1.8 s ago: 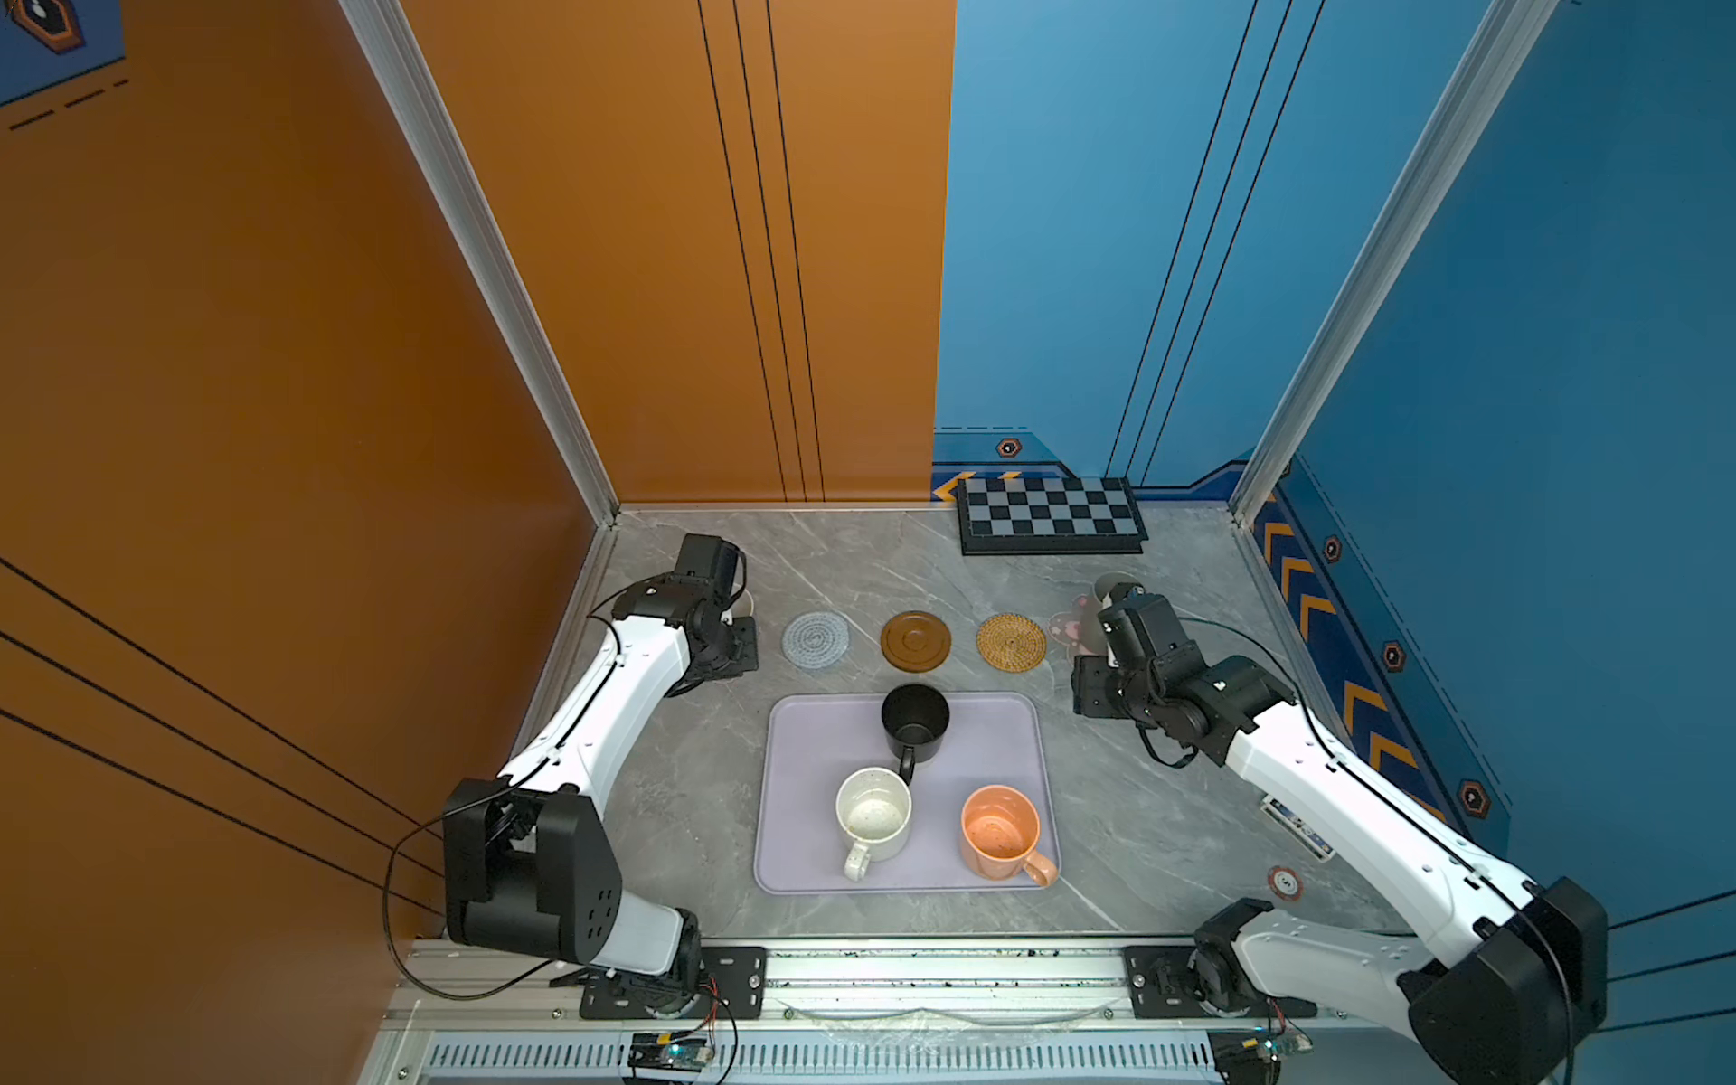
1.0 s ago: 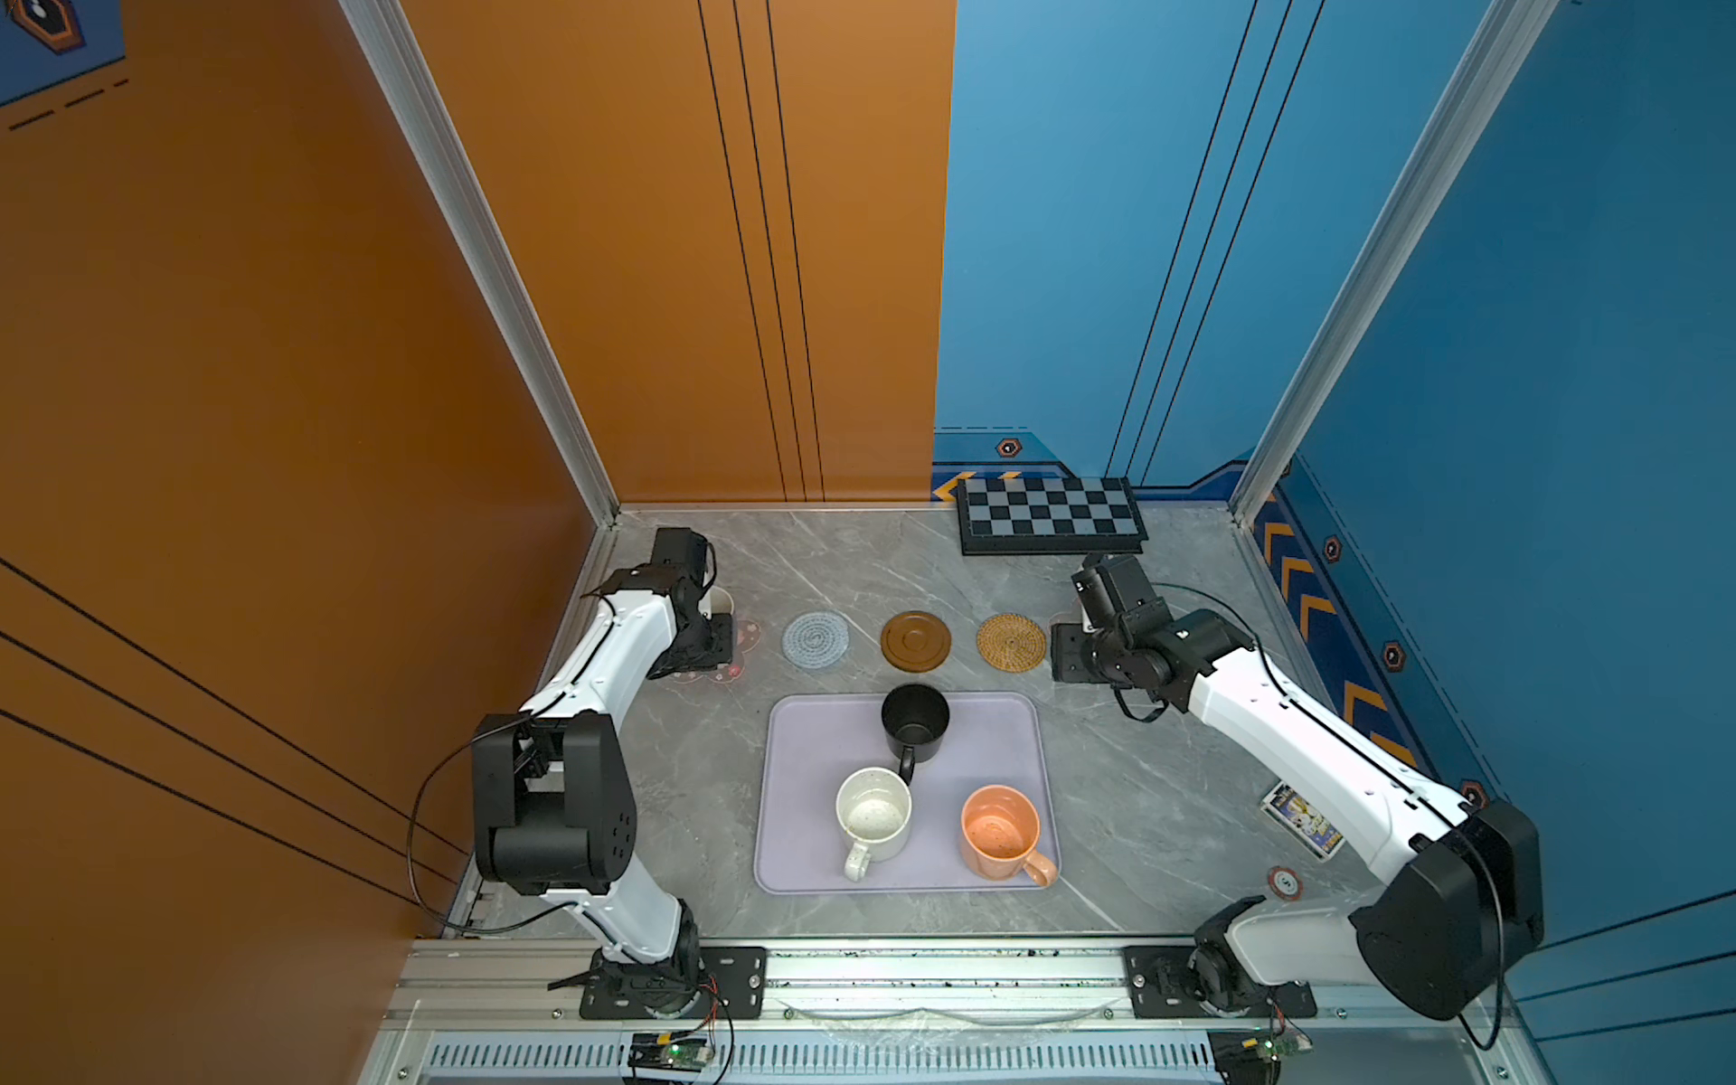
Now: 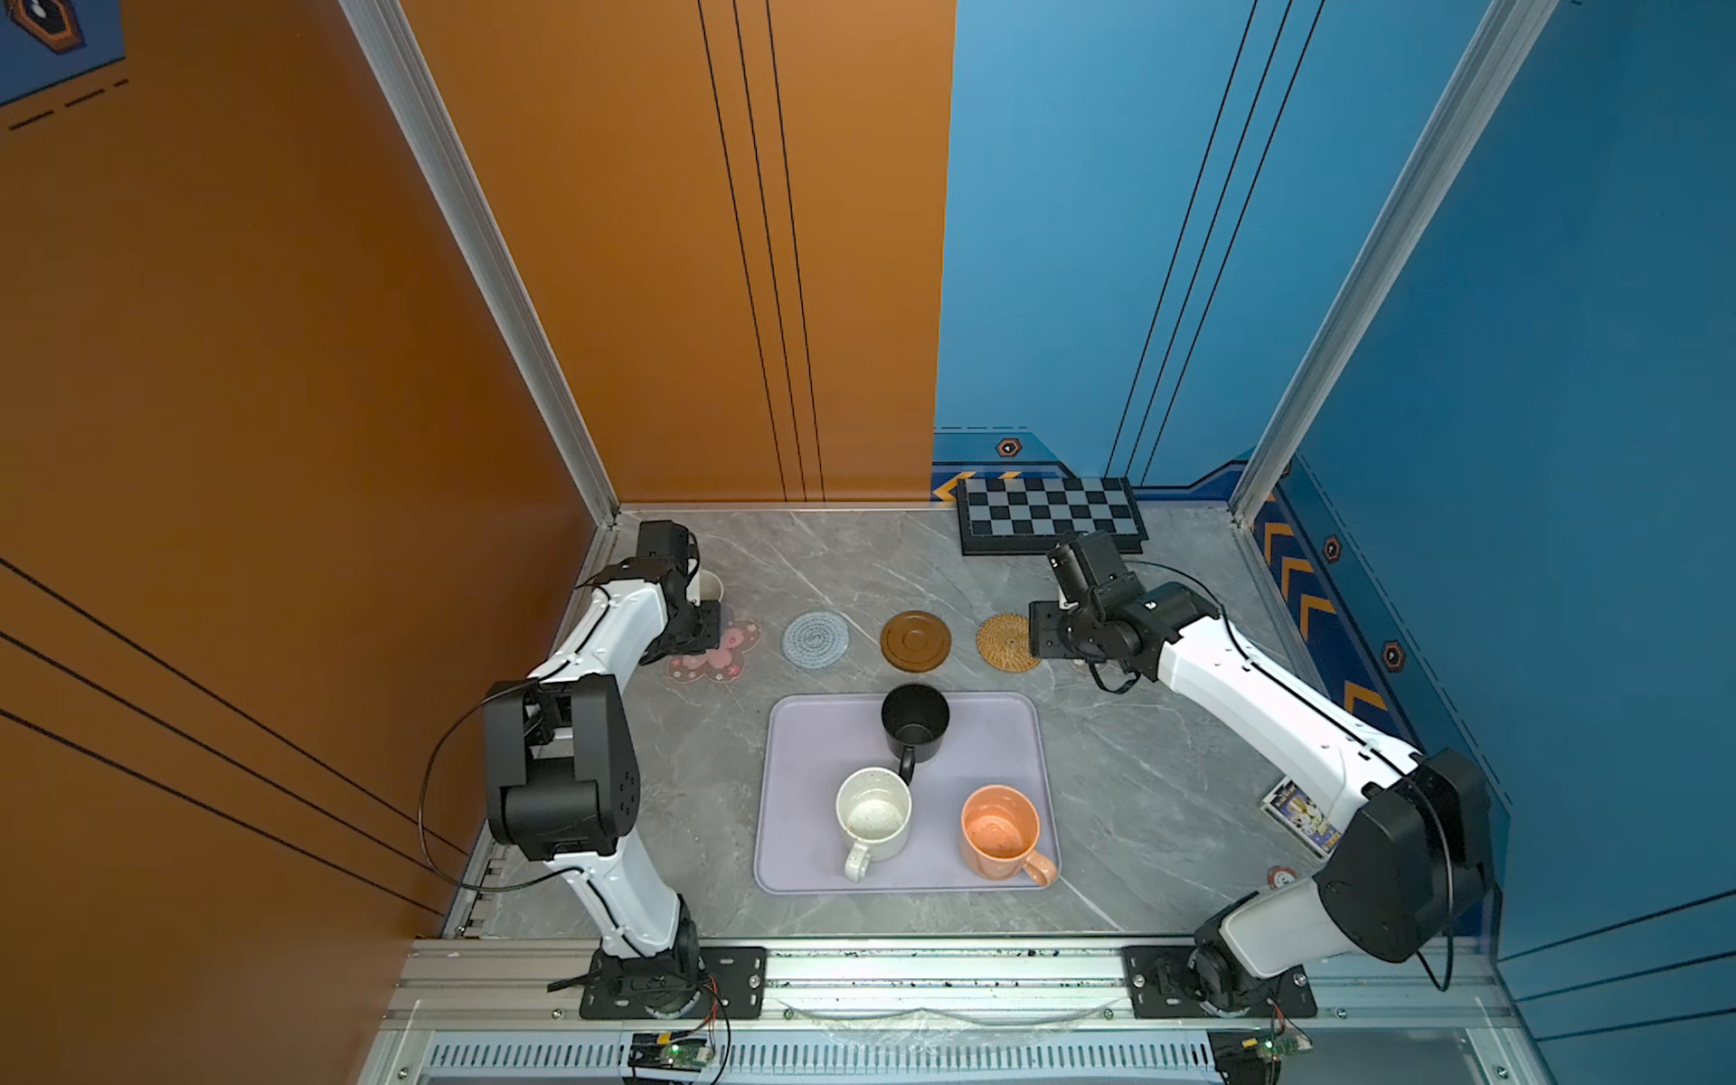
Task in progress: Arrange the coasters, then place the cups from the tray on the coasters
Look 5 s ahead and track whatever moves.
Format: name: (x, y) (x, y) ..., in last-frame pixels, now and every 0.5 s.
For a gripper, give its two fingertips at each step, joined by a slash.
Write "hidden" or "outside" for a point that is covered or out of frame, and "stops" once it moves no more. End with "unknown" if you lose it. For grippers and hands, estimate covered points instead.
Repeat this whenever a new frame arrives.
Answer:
robot's left gripper: (692, 641)/(701, 641) (697, 648)/(706, 647) (697, 651)/(706, 651) (697, 656)/(706, 656) (697, 657)/(706, 657) (701, 658)/(713, 657) (701, 654)/(718, 651) (693, 648)/(714, 645) (700, 648)/(723, 645) (708, 669)/(732, 668) (731, 689)/(755, 690)
robot's right gripper: (1031, 630)/(1075, 630) (1029, 628)/(1072, 628) (1030, 626)/(1074, 626) (1030, 625)/(1074, 626) (1034, 626)/(1078, 626) (1035, 626)/(1080, 627) (1017, 630)/(1063, 629) (1009, 635)/(1058, 633) (1010, 654)/(1060, 651) (963, 700)/(1013, 689) (928, 754)/(979, 736)

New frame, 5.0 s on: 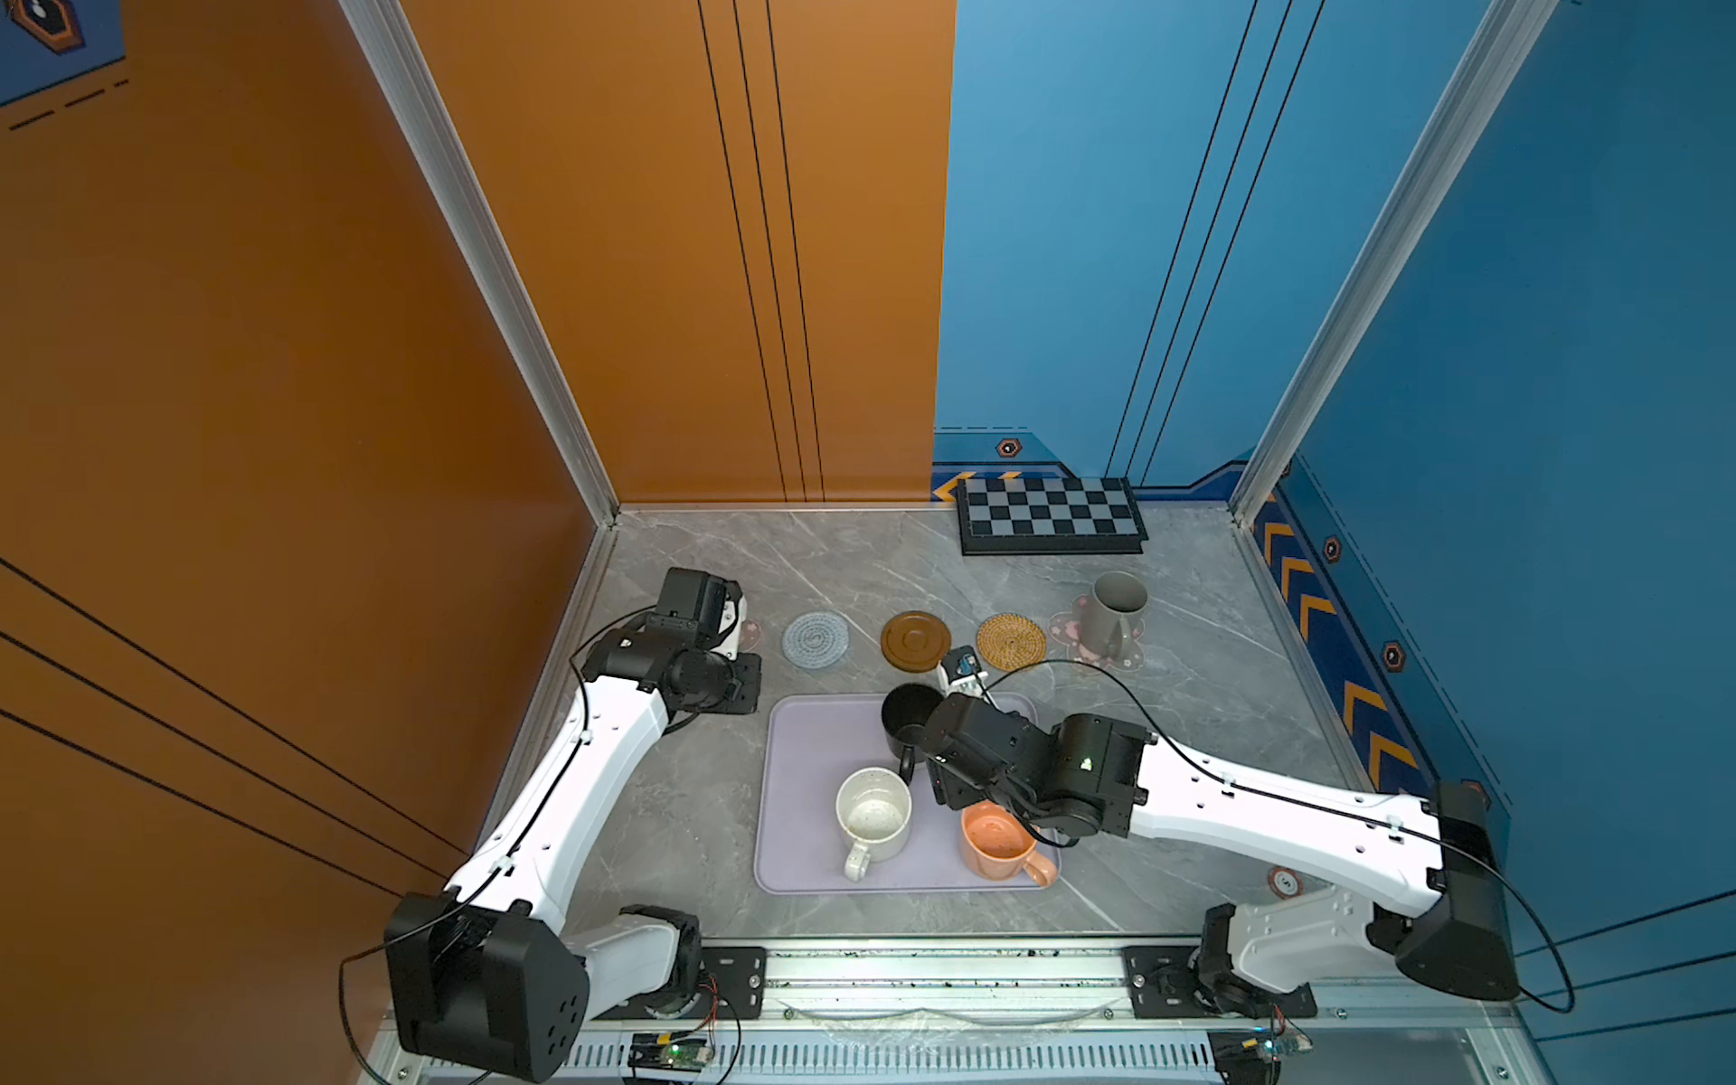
robot's left gripper: (731, 689)/(755, 690) (732, 694)/(756, 696) (731, 699)/(755, 701) (732, 703)/(755, 704) (733, 704)/(756, 706) (735, 705)/(758, 707) (737, 707)/(760, 709) (737, 709)/(760, 711) (736, 719)/(759, 721) stops
robot's right gripper: (928, 754)/(979, 736) (907, 767)/(956, 754) (903, 759)/(951, 752) (893, 762)/(939, 755) (896, 757)/(940, 750) (913, 761)/(957, 755) (926, 759)/(964, 754) (917, 763)/(952, 757) (921, 765)/(945, 761) stops

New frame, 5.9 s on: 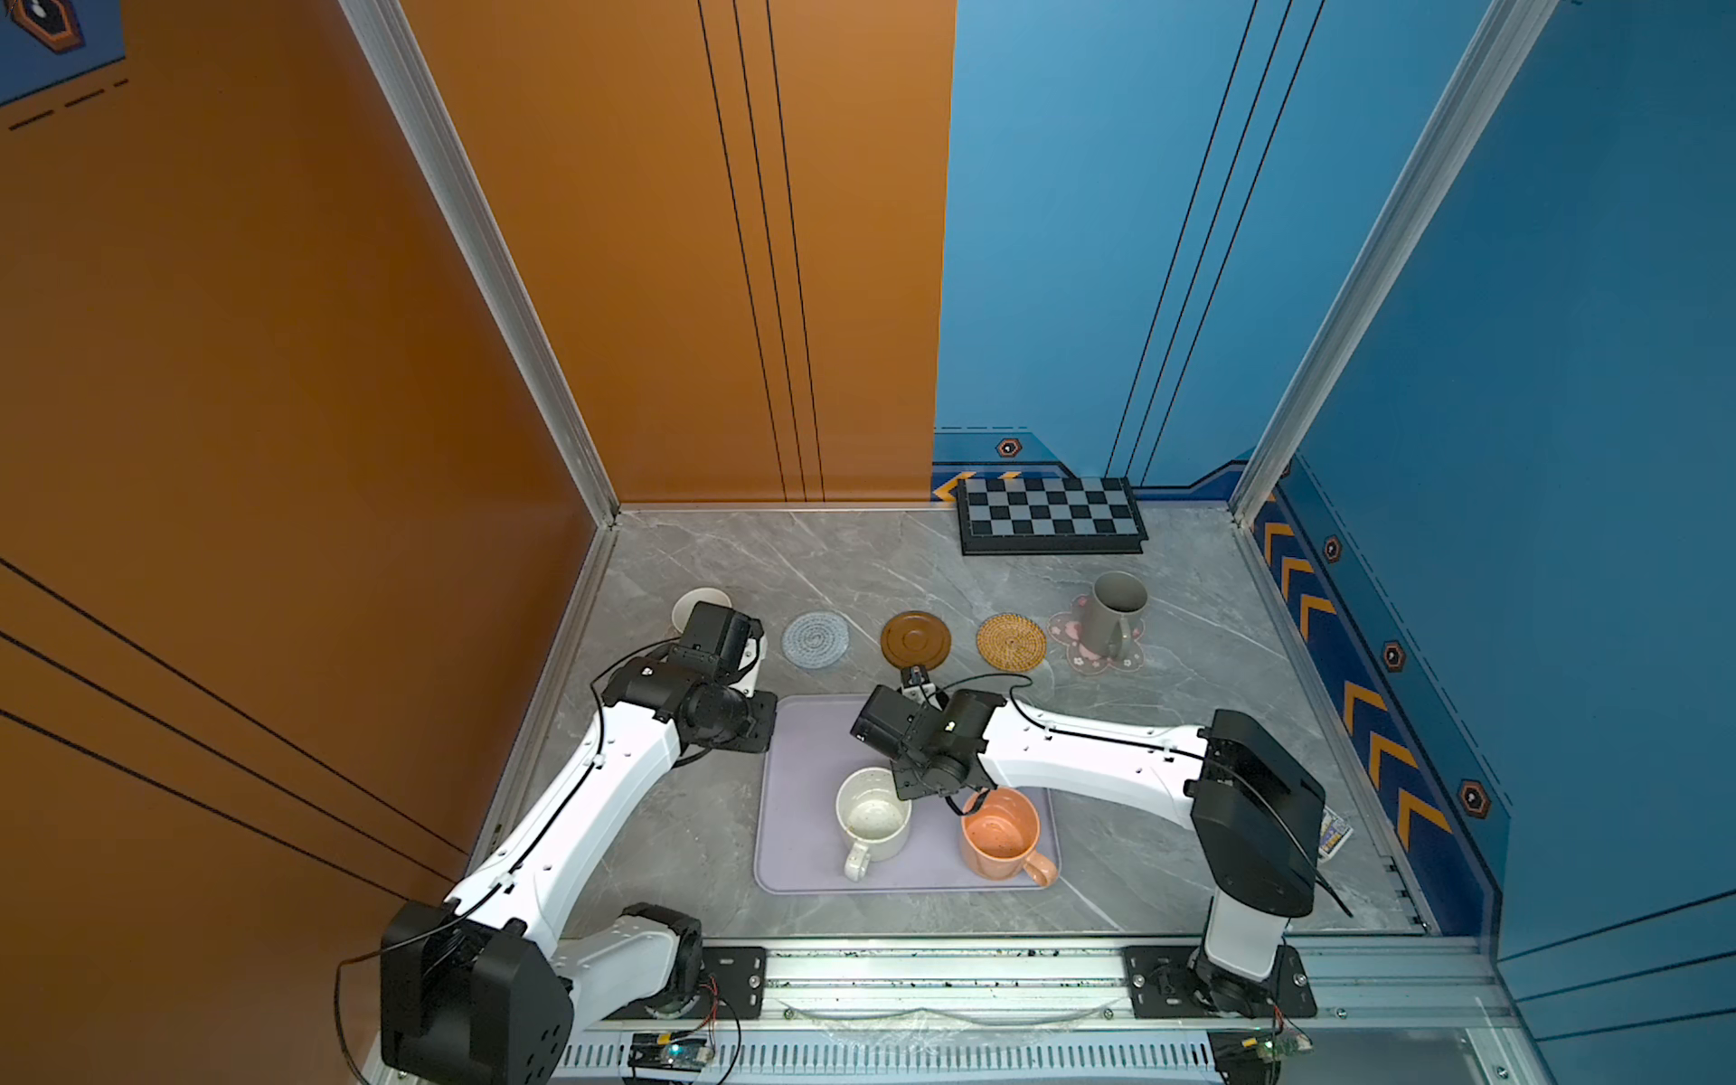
black mug: (914, 724) (914, 722) (922, 716) (955, 703) (1009, 684) (1036, 667) (1039, 652) (1035, 633) (1029, 618) stops
robot's left gripper: (746, 727)/(769, 730) (746, 729)/(769, 732) (746, 729)/(769, 732) (746, 730)/(769, 732) (745, 730)/(769, 732) (745, 729)/(769, 731) (745, 728)/(768, 730) (746, 718)/(769, 720) (751, 699)/(774, 700) (758, 687)/(781, 688) (764, 680)/(786, 681)
robot's right gripper: (919, 768)/(933, 764) (921, 766)/(931, 764) (932, 766)/(942, 764) (959, 747)/(969, 744) (1009, 728)/(1019, 727) (1035, 716)/(1045, 715) (1047, 702)/(1057, 701) (1040, 675)/(1050, 674) (1032, 653)/(1042, 652) (1028, 649)/(1037, 647) (1021, 644)/(1030, 643)

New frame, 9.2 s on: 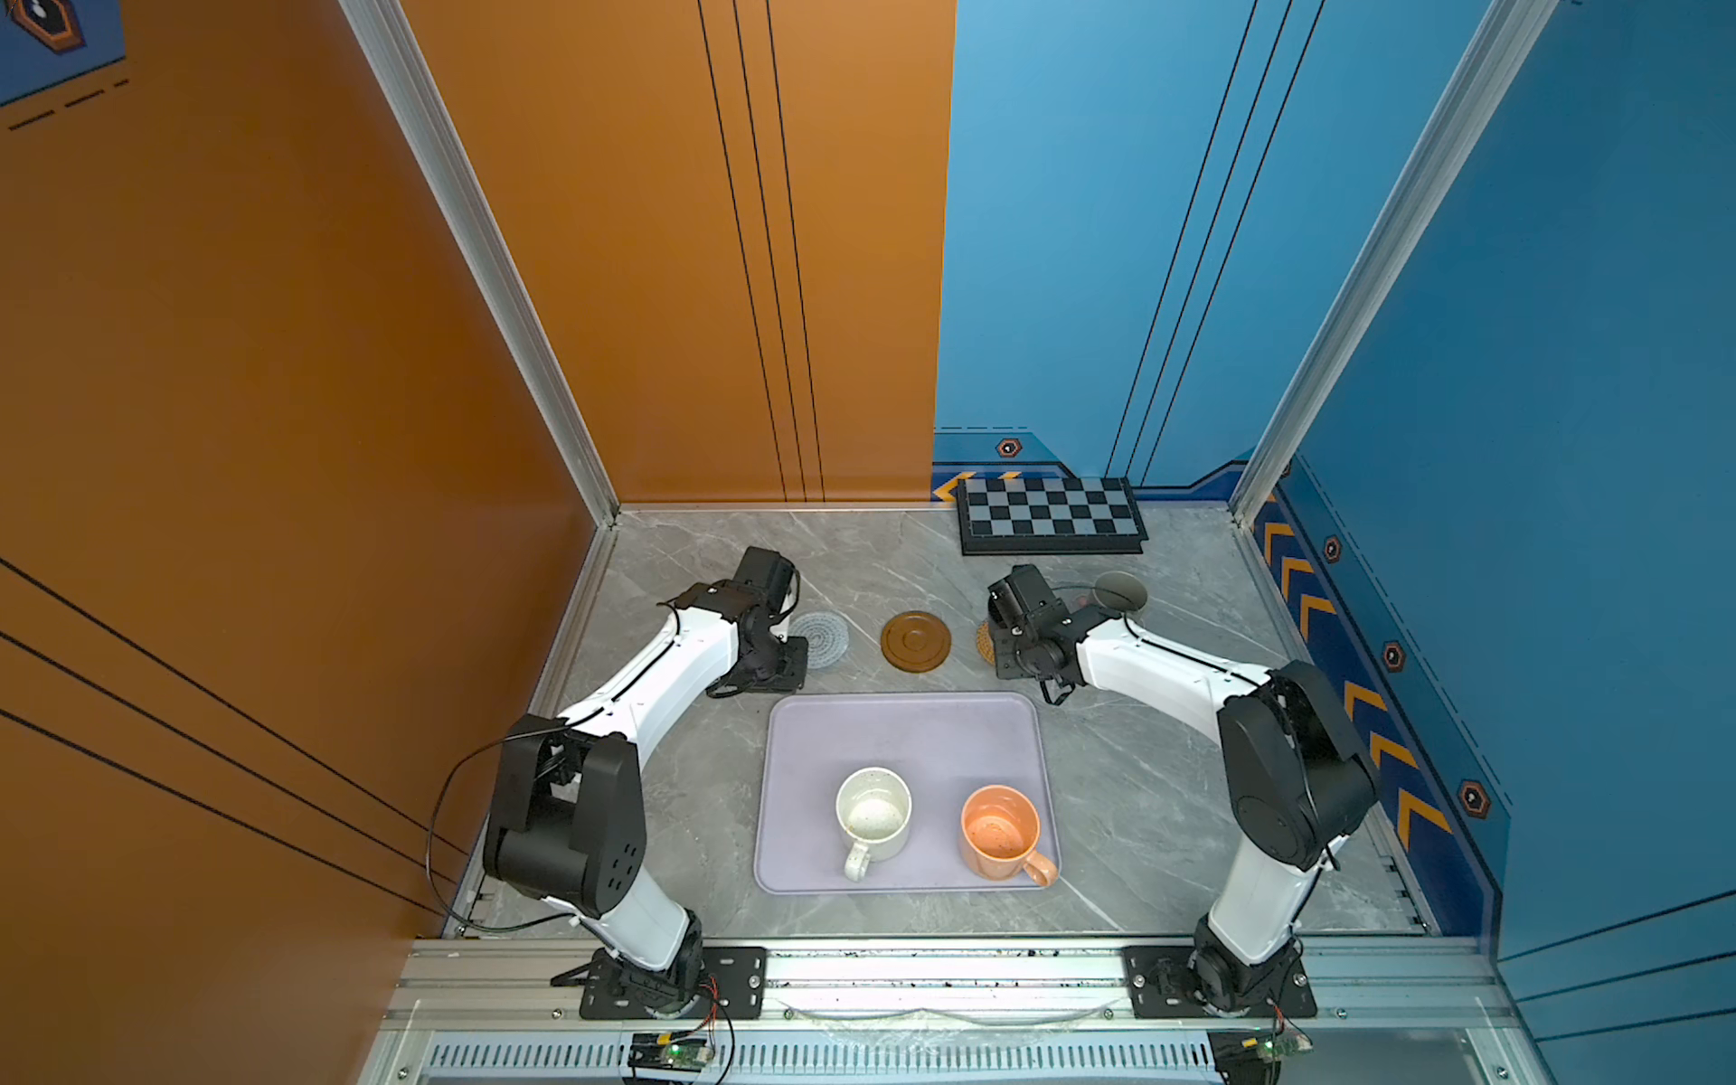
robot's right gripper: (1016, 652)/(1025, 651) (1018, 653)/(1027, 653) (1019, 651)/(1026, 650) (1017, 644)/(1024, 643) (1015, 630)/(1023, 629) (1015, 639)/(1022, 638) (1014, 642)/(1022, 642) (1017, 648)/(1024, 647) (1011, 645)/(1032, 644) (1021, 629)/(1055, 630) (1046, 660)/(1086, 661)

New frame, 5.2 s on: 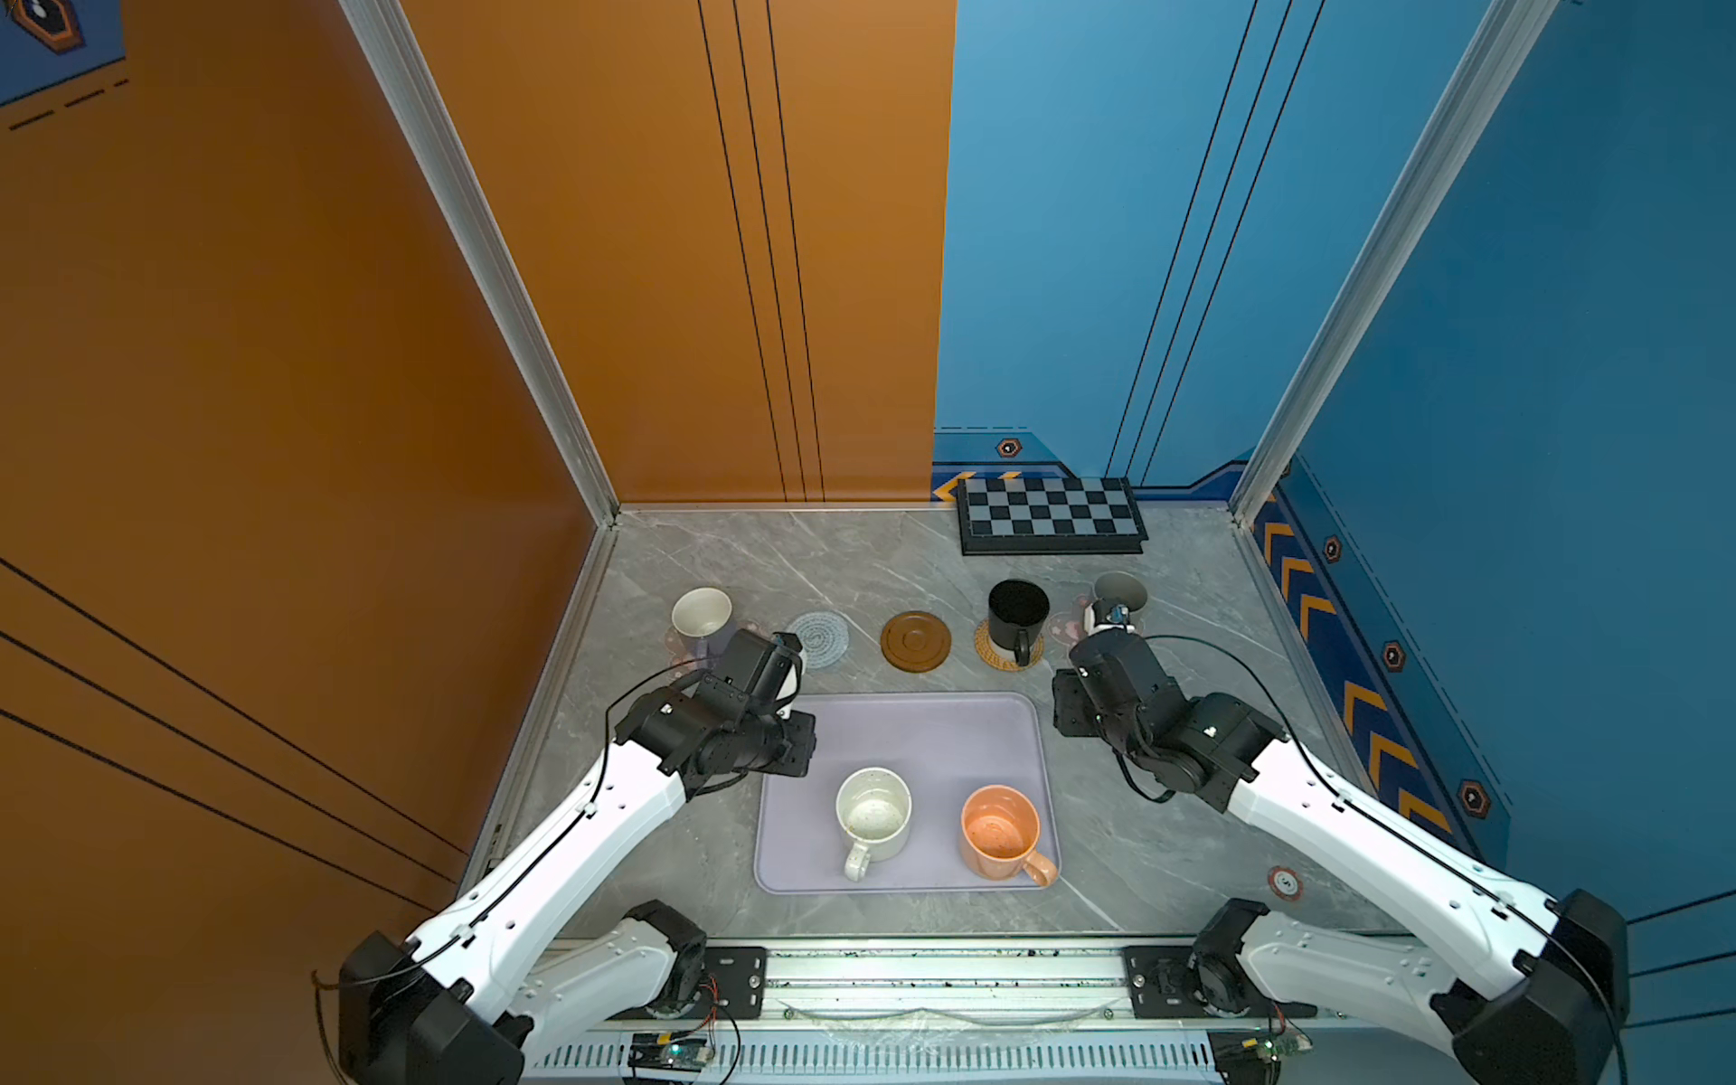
robot's left gripper: (789, 742)/(814, 746) (799, 789)/(827, 796) (816, 832)/(845, 844) (821, 872)/(852, 886) (852, 868)/(881, 880) (852, 856)/(882, 863) (860, 856)/(890, 864) stops
robot's right gripper: (1054, 684)/(1095, 684) (1064, 725)/(1108, 726) stops

